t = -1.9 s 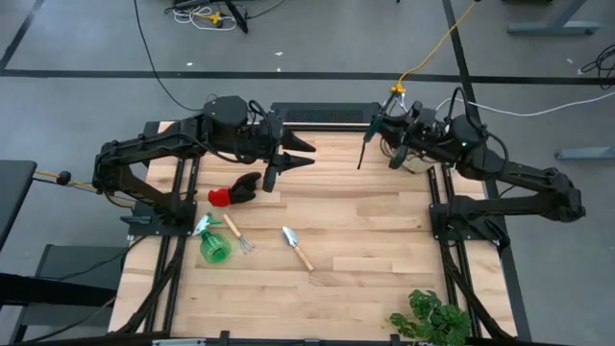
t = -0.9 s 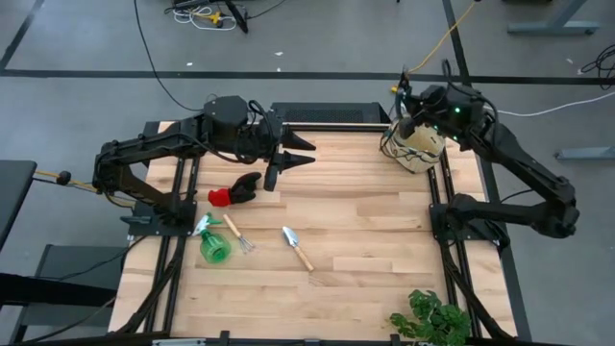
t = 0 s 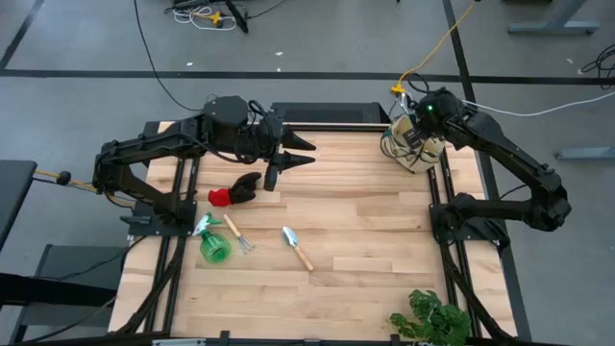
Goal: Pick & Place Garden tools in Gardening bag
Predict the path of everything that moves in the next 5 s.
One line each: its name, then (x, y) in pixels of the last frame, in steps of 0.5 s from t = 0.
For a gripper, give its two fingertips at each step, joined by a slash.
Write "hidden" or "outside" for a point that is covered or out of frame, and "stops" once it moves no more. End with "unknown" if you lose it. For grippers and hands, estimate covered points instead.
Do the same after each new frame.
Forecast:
teal-handled pruning shears: (414, 117) (423, 129) (424, 137) (423, 141) (423, 144) stops
robot's right gripper: (422, 122)/(424, 120) (425, 126)/(428, 124) (430, 131)/(432, 129) stops

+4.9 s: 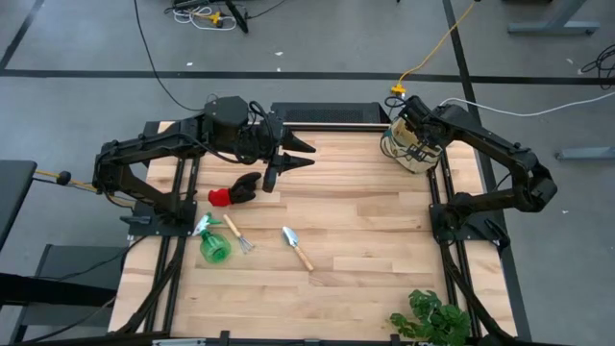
robot's left gripper: (315, 152)/(314, 162) (315, 153)/(314, 164) (315, 153)/(314, 164) (315, 154)/(314, 164) (315, 154)/(314, 164) (315, 154)/(314, 164) (305, 146)/(304, 158) (291, 135)/(291, 146) (287, 141)/(287, 151) (275, 164)/(274, 174) (256, 204)/(253, 214)
robot's right gripper: (431, 136)/(433, 133) (431, 136)/(433, 134) (432, 138)/(435, 135) (432, 138)/(435, 135) (430, 138)/(435, 133) (426, 140)/(436, 129) (414, 138)/(423, 129) (392, 128)/(401, 119) (376, 140)/(381, 129) (363, 152)/(366, 140) (361, 157)/(364, 145)

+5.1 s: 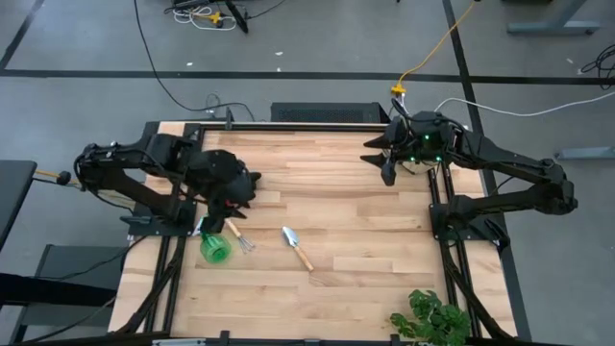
robot's left gripper: (248, 207)/(245, 217) (237, 212)/(235, 221) (225, 218)/(223, 226) (217, 219)/(216, 227) (213, 210)/(211, 224) (218, 210)/(215, 224) (216, 214)/(213, 228) (216, 215)/(213, 229) (216, 217)/(214, 228) (215, 220)/(214, 225) (216, 222)/(215, 224)

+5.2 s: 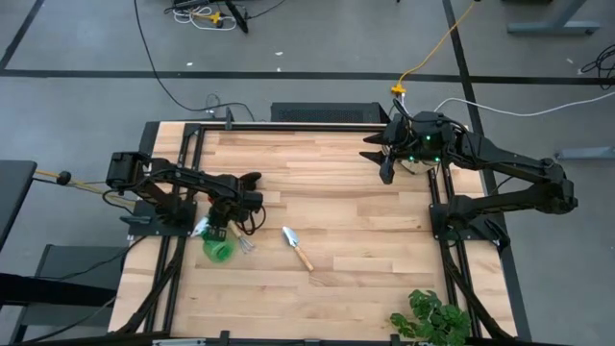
green spray bottle: (215, 240) (214, 241) (237, 225) (260, 209) (283, 193) (296, 182) (300, 173) stops
robot's left gripper: (216, 222)/(216, 224) (217, 223)/(217, 224) (241, 212)/(241, 214) (270, 189)/(270, 190) (289, 168)/(289, 170) (308, 153)/(308, 155) (318, 140)/(317, 142) (321, 130)/(321, 132) stops
robot's right gripper: (360, 153)/(364, 141) (360, 153)/(364, 141) (360, 153)/(363, 141) (358, 151)/(362, 139) (356, 151)/(359, 139) (354, 153)/(355, 141) (357, 153)/(354, 140) (362, 151)/(356, 139) (352, 150)/(342, 138) (349, 149)/(334, 135) (347, 149)/(331, 136)

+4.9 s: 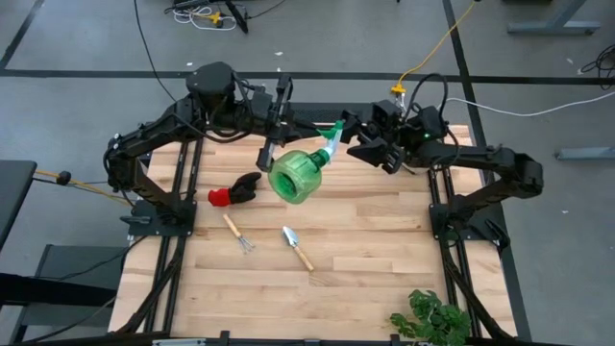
green spray bottle: (301, 169) (301, 169) (301, 169) (301, 169) (301, 169) (302, 170) (304, 170) (310, 164) (319, 150) (328, 136) (318, 114)
robot's left gripper: (321, 131)/(320, 133) (321, 131)/(320, 133) (321, 131)/(320, 133) (321, 130)/(320, 133) (321, 130)/(320, 133) (321, 131)/(320, 133) (321, 128)/(319, 137) (308, 116)/(305, 135) (289, 112)/(286, 130) stops
robot's right gripper: (349, 150)/(332, 136) (347, 146)/(330, 134) (344, 146)/(328, 133) (341, 146)/(329, 136) (341, 147)/(332, 140) (339, 145)/(335, 141) (343, 145)/(339, 142) (350, 146)/(346, 143) (353, 142)/(349, 139) (369, 116)/(366, 113) (356, 100)/(355, 98)

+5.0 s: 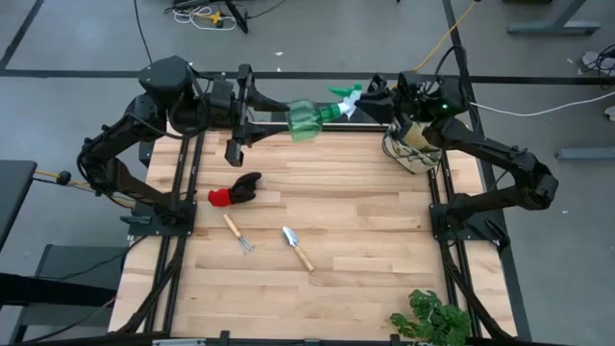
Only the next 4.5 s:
green spray bottle: (318, 114) (316, 97) (328, 73) (347, 72) (368, 83) (389, 89) (409, 100) (412, 114) (415, 127) (417, 132)
robot's right gripper: (356, 100)/(355, 98) (353, 93)/(353, 89) (352, 77)/(354, 74) (375, 74)/(377, 72) (392, 88)/(395, 86) (414, 86)/(417, 85) (425, 103)/(428, 101) (422, 117)/(425, 115) stops

